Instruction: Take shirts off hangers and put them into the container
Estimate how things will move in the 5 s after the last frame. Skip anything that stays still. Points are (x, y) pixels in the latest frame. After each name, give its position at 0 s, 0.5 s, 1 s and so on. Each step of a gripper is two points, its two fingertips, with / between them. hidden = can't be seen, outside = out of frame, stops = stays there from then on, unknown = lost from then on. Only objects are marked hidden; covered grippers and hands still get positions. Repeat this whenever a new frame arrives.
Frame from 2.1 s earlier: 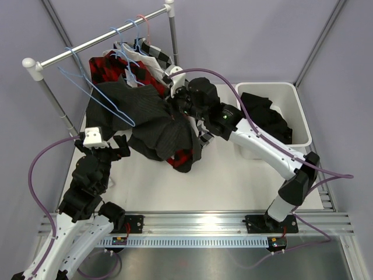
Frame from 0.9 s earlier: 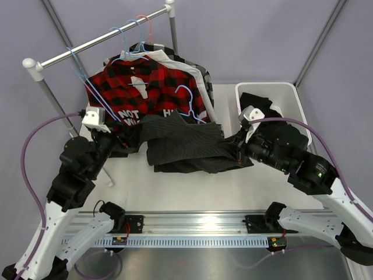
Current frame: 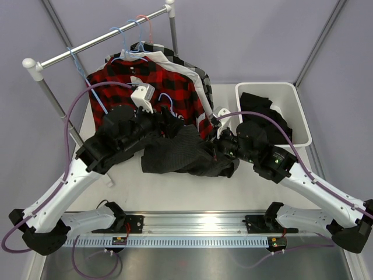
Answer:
dark pinstriped shirt: (174, 152) (175, 152) (175, 152) (177, 158) (180, 163) (180, 163) (182, 162) (181, 158) (180, 155) (183, 152) (181, 155)
light blue wire hanger: (172, 125) (173, 126) (172, 126) (168, 136) (164, 145) (165, 145) (166, 143) (164, 137) (163, 134) (161, 134) (160, 136)
robot's left gripper: (166, 116)/(184, 121) (173, 112)/(184, 114) (176, 109)/(176, 109) (167, 118)/(167, 118) (171, 127)/(172, 127) (171, 127)/(172, 127) (173, 124)/(174, 125) (164, 120)/(165, 120) (158, 114)/(158, 114) (155, 114)/(155, 114) (153, 114)/(154, 114)
robot's right gripper: (199, 144)/(199, 143) (199, 145)/(199, 145) (198, 145)/(199, 145) (194, 155)/(199, 145) (182, 153)/(187, 139) (178, 154)/(178, 151) (186, 147)/(186, 147) (201, 150)/(201, 149) (203, 159)/(203, 159) (219, 152)/(220, 152) (202, 168)/(208, 159)

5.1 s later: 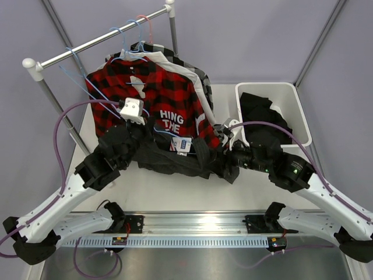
dark pinstriped shirt: (181, 156) (182, 161) (182, 162) (182, 162) (182, 162) (182, 162) (181, 164) (181, 166) stops
light blue wire hanger: (160, 136) (159, 141) (158, 142) (157, 142) (157, 142) (156, 142) (156, 142) (156, 143) (161, 145) stops
robot's left gripper: (153, 117)/(154, 117) (154, 121)/(154, 121) (152, 124)/(152, 124) (151, 124)/(151, 124) (149, 124)/(150, 124) (148, 124)/(149, 124) (147, 124)/(147, 124) (150, 124)/(151, 124) (157, 126)/(158, 126) stops
robot's right gripper: (205, 165)/(212, 156) (199, 149)/(210, 143) (187, 151)/(198, 145) (183, 151)/(193, 145) (194, 145)/(195, 145) (207, 146)/(207, 146) (210, 155)/(210, 155) (212, 161)/(224, 155) (213, 155)/(226, 144) (188, 161)/(196, 151) (188, 158)/(188, 158)

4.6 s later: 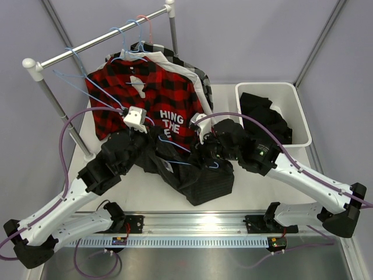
light blue wire hanger: (162, 146) (161, 148) (163, 148) (167, 148) (178, 148) (192, 149) (194, 138) (174, 108) (149, 85) (124, 76) (114, 74)
robot's left gripper: (159, 126)/(160, 126) (159, 127)/(159, 127) (144, 123)/(162, 128) (148, 136)/(163, 141) (158, 143)/(161, 143) (150, 146)/(150, 146) (142, 150)/(142, 150) (130, 153)/(147, 155) (134, 152)/(154, 156) stops
robot's right gripper: (187, 160)/(193, 152) (188, 158)/(188, 158) (192, 158)/(192, 158) (195, 158)/(195, 158) (197, 159)/(197, 159) (214, 162)/(214, 162) (234, 156)/(234, 156) (211, 126)/(211, 126) (172, 93)/(172, 93) (148, 87)/(148, 87) (137, 84)/(137, 84)

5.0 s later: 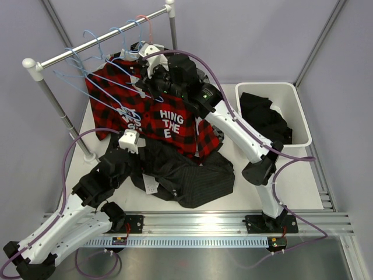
dark pinstriped shirt: (178, 173) (178, 173) (178, 173) (178, 173) (179, 174) (179, 175) (187, 165) (201, 143) (215, 127) (211, 118) (253, 92)
robot's left gripper: (135, 153)/(155, 157) (135, 153)/(155, 157) (134, 153)/(154, 157) (131, 153)/(151, 156) (120, 151)/(141, 151) stops
robot's right gripper: (137, 83)/(137, 83) (136, 88)/(136, 88) (148, 98)/(161, 82) (174, 162)/(187, 144) (158, 180)/(169, 163) (162, 186)/(173, 172) (182, 184)/(182, 184) (214, 132)/(214, 132) (244, 88)/(244, 88) (235, 75)/(235, 75) (307, 45)/(307, 45)

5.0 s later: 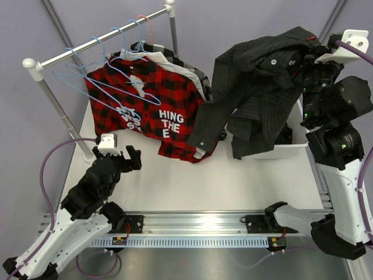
dark pinstriped shirt: (256, 90) (255, 126) (255, 128) (256, 129) (257, 129) (257, 129) (257, 129) (257, 129) (254, 127) (252, 125) (250, 124)
robot's right gripper: (308, 45)/(308, 45) (293, 97)/(293, 97) (273, 118)/(273, 118) (271, 112)/(277, 116) (282, 101)/(301, 113) (270, 140)/(284, 153) (266, 152)/(278, 165) (265, 150)/(271, 158) (272, 145)/(273, 146) (277, 126)/(277, 126) (269, 100)/(270, 101)

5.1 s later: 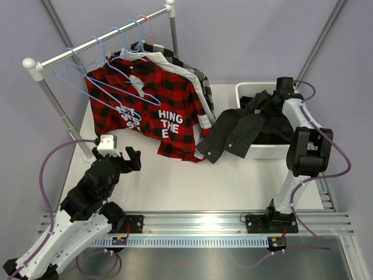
dark pinstriped shirt: (249, 125) (251, 124) (251, 124) (253, 123) (255, 122) (256, 121) (257, 122) (258, 121) (258, 121) (260, 121) (262, 120)
robot's right gripper: (262, 112)/(264, 114) (267, 97)/(278, 105) (250, 121)/(265, 127) (243, 132)/(254, 138) (272, 101)/(272, 101) (273, 120)/(273, 120) (269, 113)/(279, 118) (241, 121)/(256, 126) (216, 124)/(230, 127) (215, 120)/(226, 123) (230, 120)/(230, 120)

